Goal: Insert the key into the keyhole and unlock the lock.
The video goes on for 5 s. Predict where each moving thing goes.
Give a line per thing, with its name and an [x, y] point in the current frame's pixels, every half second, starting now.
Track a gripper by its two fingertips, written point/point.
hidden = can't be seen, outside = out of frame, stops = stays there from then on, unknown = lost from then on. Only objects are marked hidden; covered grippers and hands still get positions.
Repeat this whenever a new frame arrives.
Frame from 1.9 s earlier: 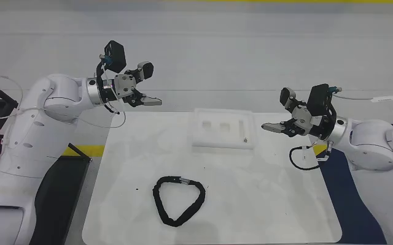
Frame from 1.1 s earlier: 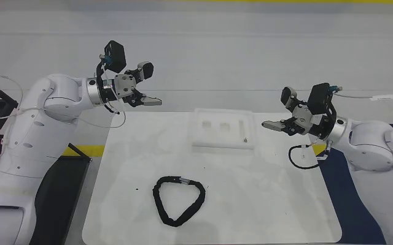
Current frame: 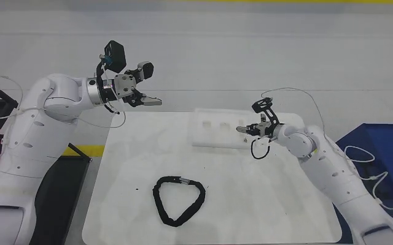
robot's right gripper: [235, 130]/[258, 119] [229, 137]/[253, 134] [228, 138]/[251, 135] [228, 138]/[252, 136] [226, 138]/[250, 137] [231, 139]/[248, 139] [236, 140]/[247, 139] [239, 141]/[244, 141] [241, 142]/[242, 142] stops

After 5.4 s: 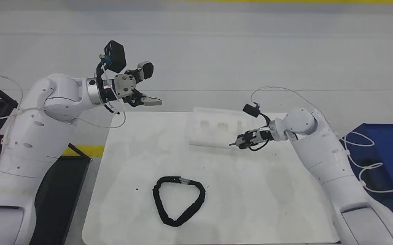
small metal key: [235, 144] [235, 144] [247, 137] [259, 129] stops
robot's left gripper: [152, 66]/[162, 103] [152, 66]/[162, 103] [152, 66]/[162, 103] [152, 66]/[162, 103] [154, 69]/[164, 105] [175, 104]/[180, 138] [188, 130]/[189, 162] [188, 140]/[187, 172] [190, 140]/[189, 173] [176, 156]/[173, 190] [179, 159]/[175, 192]
robot's right gripper: [235, 143]/[235, 143] [236, 143]/[236, 143] [253, 134]/[253, 134] [263, 129]/[263, 129] stops

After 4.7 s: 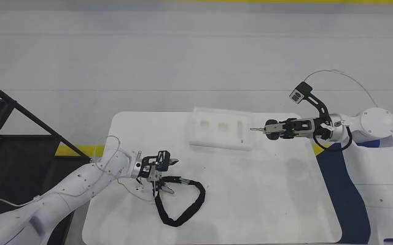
small metal key: [259, 129] [259, 129] [259, 129] [259, 129] [259, 129] [259, 130] [261, 135] [263, 140] [263, 144] [257, 146] [252, 148]
black sleeved chain lock: [179, 200] [179, 200] [179, 200] [179, 200] [181, 198] [185, 193] [195, 176] [205, 159] [214, 146] [219, 153] [223, 159]
robot's left gripper: [177, 159]/[173, 194] [181, 160]/[177, 192] [187, 169]/[183, 189] [187, 175]/[185, 183] [192, 173]/[191, 175] [198, 170]/[198, 173] [202, 161]/[202, 164] [218, 141]/[218, 145] [221, 134]/[221, 137] [222, 138]/[222, 141] [233, 137]/[233, 141]
robot's right gripper: [263, 129]/[263, 129] [263, 129]/[263, 129] [263, 129]/[263, 129] [263, 129]/[263, 129] [263, 129]/[263, 129] [263, 129]/[263, 129] [264, 139]/[264, 140] [269, 143]/[269, 143] [269, 143]/[269, 143] [264, 142]/[264, 142] [254, 148]/[254, 148]

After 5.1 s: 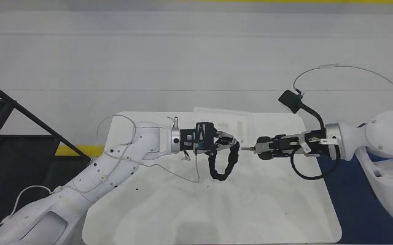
small metal key: [251, 149] [249, 147] [249, 145] [248, 146] [248, 146] [246, 146] [243, 145] [239, 142] [234, 135] [234, 139] [235, 143]
black sleeved chain lock: [223, 160] [225, 158] [227, 158] [226, 158] [226, 158] [226, 157] [226, 159] [220, 159] [214, 157] [213, 159] [213, 163]
robot's left gripper: [234, 138]/[234, 141] [238, 137]/[238, 140] [239, 138]/[239, 141] [240, 141]/[240, 144] [240, 142]/[240, 145] [241, 143]/[241, 146] [241, 143]/[241, 146] [235, 143]/[235, 146] [226, 140]/[226, 143] [226, 146]/[226, 148] [226, 149]/[226, 151]
robot's right gripper: [253, 149]/[253, 149] [253, 146]/[253, 146] [250, 146]/[251, 146] [250, 145]/[250, 145] [251, 146]/[251, 146] [248, 147]/[249, 147] [240, 145]/[250, 143] [245, 166]/[256, 134] [243, 163]/[255, 131] [243, 165]/[252, 125] [237, 165]/[241, 127]

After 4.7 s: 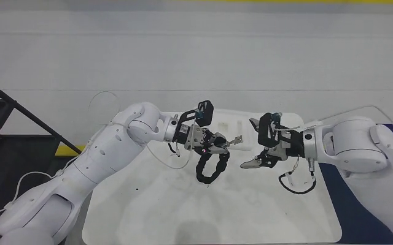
small metal key: [235, 141] [235, 145] [235, 147] [237, 145] [236, 143] [234, 141] [234, 142] [228, 145] [218, 149] [208, 154] [210, 157]
black sleeved chain lock: [213, 162] [213, 164] [213, 165] [214, 164] [216, 162] [214, 158] [214, 163] [212, 167] [207, 168] [202, 169] [203, 169]
robot's left gripper: [226, 146]/[226, 149] [225, 151]/[225, 153] [227, 153]/[227, 156] [228, 152]/[228, 155] [228, 150]/[228, 152] [226, 142]/[226, 145] [227, 143]/[226, 146] [211, 144]/[211, 146] [197, 149]/[197, 151] [198, 155]/[198, 157] [202, 146]/[203, 161]
robot's right gripper: [242, 170]/[248, 125] [235, 157]/[237, 133] [234, 147]/[236, 137] [237, 145]/[237, 145] [236, 144]/[236, 143] [232, 144]/[232, 144] [231, 149]/[234, 143] [239, 157]/[249, 130] [245, 155]/[254, 125] [245, 157]/[254, 126] [244, 161]/[250, 128]

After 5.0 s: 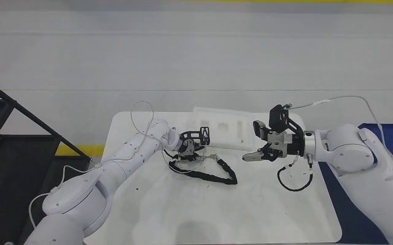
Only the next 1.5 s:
robot's left gripper: [202, 146]/[203, 161] [200, 102]/[203, 134] [174, 78]/[179, 119] [153, 73]/[161, 116]
robot's right gripper: [244, 161]/[250, 128] [254, 135]/[256, 101] [257, 114]/[261, 80] [259, 113]/[263, 77]

